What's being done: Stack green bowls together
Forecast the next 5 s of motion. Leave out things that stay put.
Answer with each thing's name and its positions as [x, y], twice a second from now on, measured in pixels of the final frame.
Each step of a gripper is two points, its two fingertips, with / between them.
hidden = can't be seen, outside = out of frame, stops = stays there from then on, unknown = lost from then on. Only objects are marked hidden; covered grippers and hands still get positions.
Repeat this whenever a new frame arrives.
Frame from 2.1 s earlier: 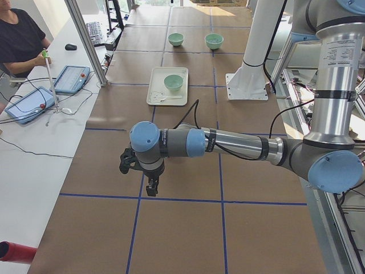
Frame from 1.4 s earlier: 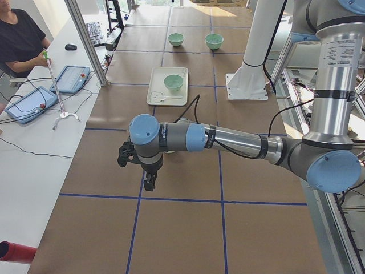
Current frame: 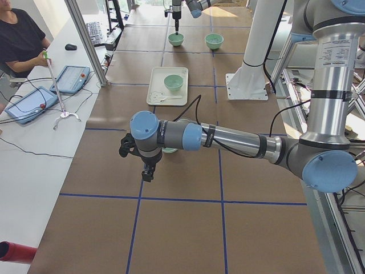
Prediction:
small green bowl: [176, 39] [176, 39] [172, 40] [171, 49] [172, 63] [173, 71] [173, 74] [173, 76] [173, 77] [173, 79] [173, 81]
robot's left gripper: [151, 177]/[158, 158] [151, 177]/[158, 158] [151, 177]/[158, 158] [151, 177]/[158, 158] [151, 177]/[158, 158] [151, 177]/[158, 158] [151, 176]/[158, 157] [151, 176]/[158, 157] [151, 176]/[158, 157] [150, 172]/[158, 153] [157, 162]/[163, 145]
robot's right gripper: [177, 35]/[177, 31] [175, 38]/[175, 36] [174, 38]/[174, 37] [172, 44]/[172, 44] [175, 62]/[175, 62] [177, 70]/[177, 70] [177, 72]/[177, 72] [177, 73]/[177, 72] [176, 74]/[177, 74] [174, 75]/[177, 73] [169, 64]/[175, 61]

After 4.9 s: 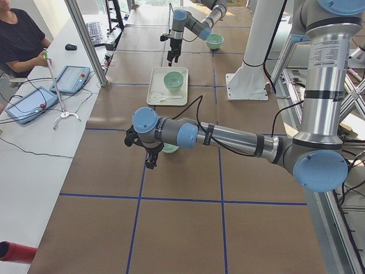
small green bowl: [169, 143] [169, 143] [169, 143] [169, 143] hidden hidden [173, 78] [173, 78] [173, 78] [173, 79] hidden
robot's left gripper: [155, 164]/[162, 147] [163, 158]/[167, 142] [165, 158]/[169, 145] [168, 157]/[170, 150] [167, 142]/[167, 142] [167, 101]/[167, 100] [175, 83]/[175, 82] [173, 83]/[173, 82] [173, 84]/[172, 83] [174, 84]/[174, 83] [176, 86]/[175, 80]
robot's right gripper: [170, 67]/[175, 63] [169, 54]/[174, 52] [170, 51]/[174, 48] [170, 49]/[174, 45] [170, 47]/[173, 43] [169, 41]/[171, 37] stops

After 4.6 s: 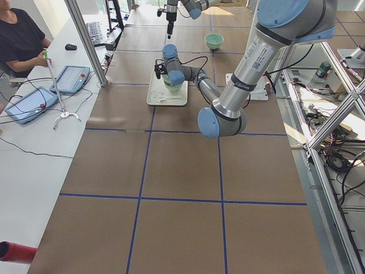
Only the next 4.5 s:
robot's left gripper: [174, 84]/[174, 83] [176, 87]/[175, 78] [171, 92]/[171, 80] [156, 126]/[162, 113] [140, 169]/[152, 154] [150, 182]/[158, 162] [151, 181]/[157, 162] [153, 186]/[159, 167] stops
robot's right gripper: [169, 40]/[171, 35] [169, 39]/[171, 35] [166, 32]/[167, 28] [163, 17]/[163, 13] [163, 4]/[161, 0] [162, 1]/outside [165, 1]/outside [168, 5]/[166, 0] stops

